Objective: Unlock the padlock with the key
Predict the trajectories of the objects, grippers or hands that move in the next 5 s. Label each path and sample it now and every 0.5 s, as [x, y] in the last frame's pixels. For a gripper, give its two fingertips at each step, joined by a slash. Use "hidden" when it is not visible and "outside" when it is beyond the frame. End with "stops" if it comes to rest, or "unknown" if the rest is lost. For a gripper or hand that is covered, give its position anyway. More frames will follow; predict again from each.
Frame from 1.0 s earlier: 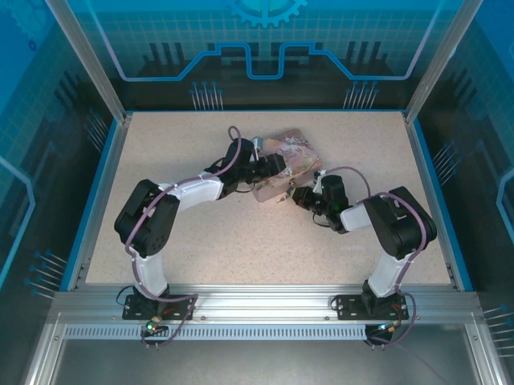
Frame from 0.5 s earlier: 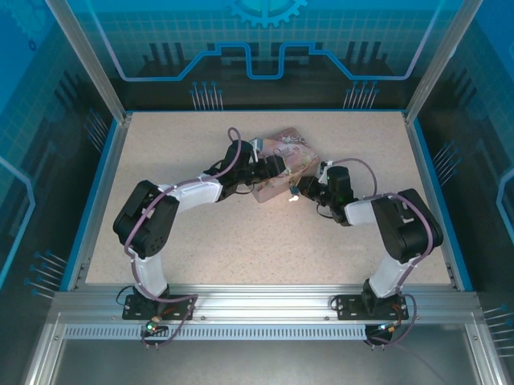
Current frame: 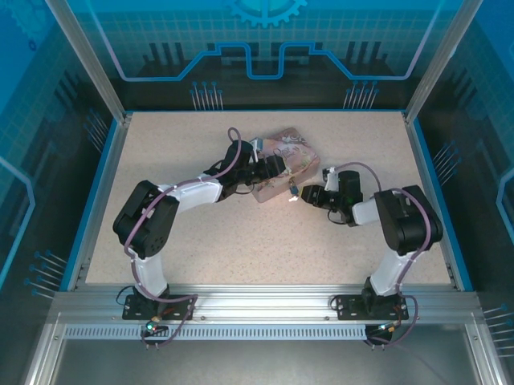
pink illustrated tin box: [280, 163] [280, 163] [280, 163] [279, 163] [278, 163] [276, 162] [271, 161] stops
small blue padlock: [293, 188] [291, 187] [290, 187] [290, 187] [292, 185] [295, 182] [294, 179] [292, 177] [292, 177] [291, 176] [289, 174]
small silver keys: [294, 197] [291, 197] [288, 197] [285, 197] [287, 194] [292, 192] [294, 187] [294, 184] [294, 184] [292, 183] [290, 182]
robot's right gripper: [300, 192]/[306, 193] [295, 188]/[299, 189] [290, 190]/[295, 191] [292, 192]/[292, 192] [294, 189]/[294, 189] [297, 186]/[297, 186] [302, 175]/[302, 175] [302, 175]/[307, 176] [298, 181]/[303, 182] [293, 178]/[298, 180] [290, 177]/[294, 178]

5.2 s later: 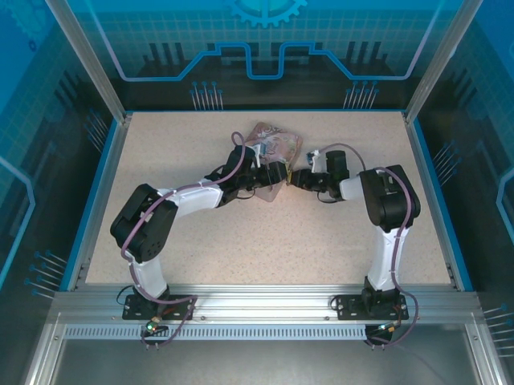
pink illustrated tin box: [267, 160] [267, 160] [265, 160] [264, 160] [264, 159] [262, 158] [260, 161] stops
small blue padlock: [289, 173] [290, 174] [289, 172] [289, 171] [290, 170] [290, 162] [295, 159] [295, 189] [288, 223] [292, 225] [293, 225]
small silver keys: [288, 182] [288, 183] [289, 182] [289, 181] [291, 181] [291, 173] [296, 168] [296, 201] [289, 236] [293, 237] [295, 237]
robot's left gripper: [272, 176]/[285, 172] [271, 177]/[284, 173] [269, 179]/[283, 175] [269, 179]/[283, 175] [270, 178]/[284, 175] [272, 178]/[286, 175] [273, 177]/[287, 174] [252, 171]/[269, 165] [227, 171]/[246, 163] [195, 168]/[218, 159] [156, 192]/[185, 185]
robot's right gripper: [288, 179]/[291, 179] [290, 178]/[290, 179] [289, 175]/[289, 175] [291, 175]/[291, 175] [292, 174]/[292, 174] [291, 165]/[291, 165] [298, 163]/[298, 163] [296, 193]/[297, 193] [289, 226]/[293, 227] [312, 200]/[327, 202] [338, 187]/[366, 187]

